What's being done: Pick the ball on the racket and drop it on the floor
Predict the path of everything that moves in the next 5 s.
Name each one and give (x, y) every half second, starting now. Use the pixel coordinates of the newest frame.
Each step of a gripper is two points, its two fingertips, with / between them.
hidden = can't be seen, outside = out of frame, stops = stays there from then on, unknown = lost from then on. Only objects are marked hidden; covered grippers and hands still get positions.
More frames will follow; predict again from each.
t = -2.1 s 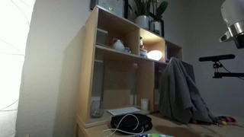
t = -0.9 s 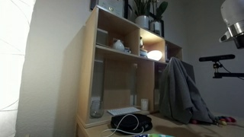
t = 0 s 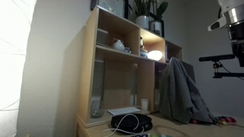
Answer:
gripper: (242, 67)/outside (231, 66)/outside (220, 66)/(242, 66) (213, 68)/(233, 69) (213, 67)/(233, 68) (212, 68)/(233, 69) (197, 65)/(221, 65) (176, 54)/(198, 52) (176, 55)/(197, 53) (176, 55)/(197, 53) (176, 64)/(197, 63)

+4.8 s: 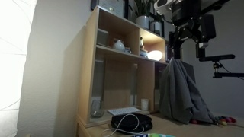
gripper: (176, 59)/(198, 58) (172, 70)/(192, 70) (152, 53)/(164, 55) (153, 51)/(165, 52) (154, 54)/(165, 57) (149, 69)/(160, 73) (148, 87)/(158, 93) (154, 103)/(165, 112) (154, 112)/(165, 121) (148, 119)/(158, 129) (148, 118)/(157, 128)

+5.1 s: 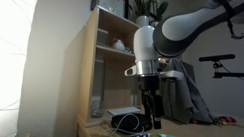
gripper: (147, 118)/(157, 128) (149, 121)/(158, 131) (154, 131)/outside (156, 135)/outside (156, 135)/outside outside (154, 135)/outside (146, 133)/outside (146, 133)/outside (147, 135)/outside (147, 135)/outside

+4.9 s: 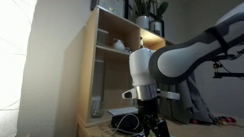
yellow-green tennis ball: (154, 135) (153, 135) (149, 135) (149, 130) (148, 131) (150, 133) (150, 134) (150, 135) hidden (135, 135) hidden
gripper: (147, 135)/outside outside (147, 134)/outside (145, 127)/outside (143, 126)/outside (145, 130)/outside (145, 130)/outside (145, 133)/outside outside outside outside

